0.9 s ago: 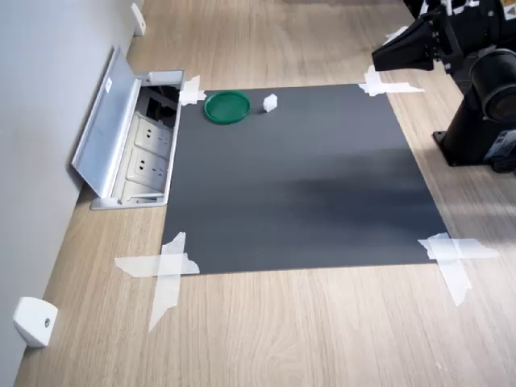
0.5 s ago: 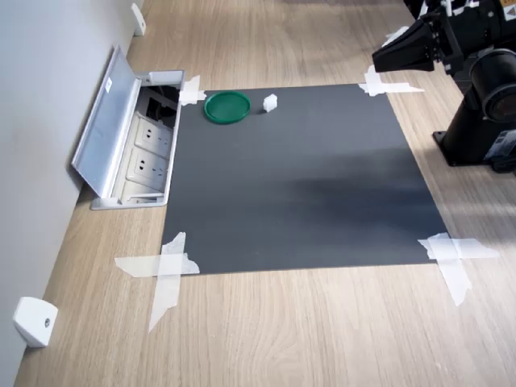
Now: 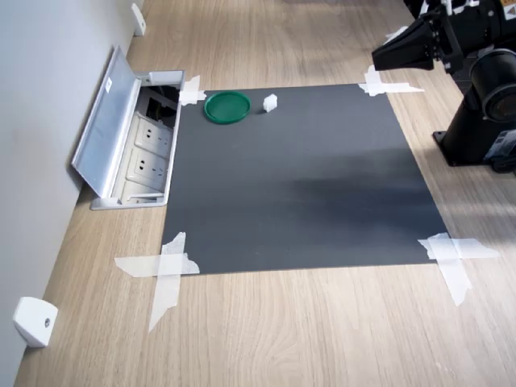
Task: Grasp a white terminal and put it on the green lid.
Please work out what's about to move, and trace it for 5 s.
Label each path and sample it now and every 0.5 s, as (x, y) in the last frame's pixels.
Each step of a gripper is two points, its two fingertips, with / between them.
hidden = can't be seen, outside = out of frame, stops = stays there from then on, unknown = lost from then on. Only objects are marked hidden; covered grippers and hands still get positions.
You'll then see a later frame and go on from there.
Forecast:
white terminal block: (270, 103) (270, 103) (270, 103) (270, 103) (270, 103) (270, 103) (270, 103) (270, 103) (270, 103) (270, 103) (255, 81)
black robot gripper: (373, 55)/(376, 68) (346, 48)/(351, 60) (331, 62)/(337, 70) (313, 62)/(324, 69) (285, 19)/(312, 37) (269, 41)/(297, 57) (267, 66)/(293, 83) (266, 91)/(289, 108) (262, 97)/(284, 113) (265, 101)/(277, 111) (253, 82)/(261, 88)

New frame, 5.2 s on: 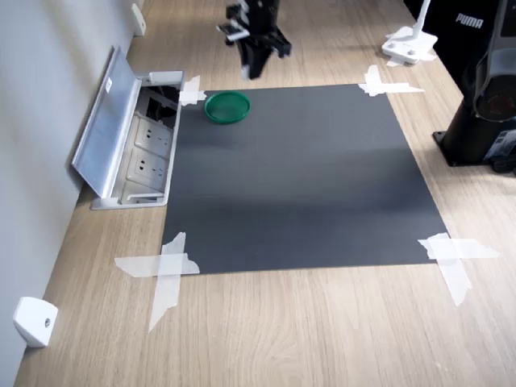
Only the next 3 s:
white terminal block: (248, 71) (226, 87) (227, 98) stops
black robot gripper: (247, 72)/(254, 78) (224, 87)/(232, 94) (225, 97)/(234, 104) (216, 71)/(235, 88) (198, 2)/(212, 23) outside outside

